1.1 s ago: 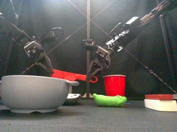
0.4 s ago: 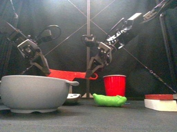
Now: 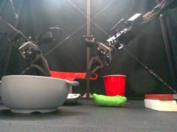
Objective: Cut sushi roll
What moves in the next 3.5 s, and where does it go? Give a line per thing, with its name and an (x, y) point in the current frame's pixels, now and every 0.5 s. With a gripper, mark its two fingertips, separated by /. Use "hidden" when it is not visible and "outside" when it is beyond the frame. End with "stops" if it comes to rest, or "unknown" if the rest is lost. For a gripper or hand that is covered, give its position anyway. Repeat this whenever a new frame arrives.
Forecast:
red plastic toy knife: (70, 77) (70, 78) (70, 78) (70, 78) (69, 78) (69, 82) (69, 87) (70, 88)
left gripper: (49, 77)/(50, 76) (48, 78)/(50, 77) (48, 78)/(49, 77) (48, 79)/(49, 78) (48, 79)/(49, 78) (47, 83)/(48, 82) (45, 88)/(47, 87) (46, 88)/(47, 88)
right gripper: (87, 79)/(87, 77) (87, 78)/(87, 77) (87, 78)/(87, 77) (87, 78)/(87, 77) (87, 78)/(87, 77) (86, 81)/(87, 80) (86, 86)/(87, 85) (86, 87)/(87, 86)

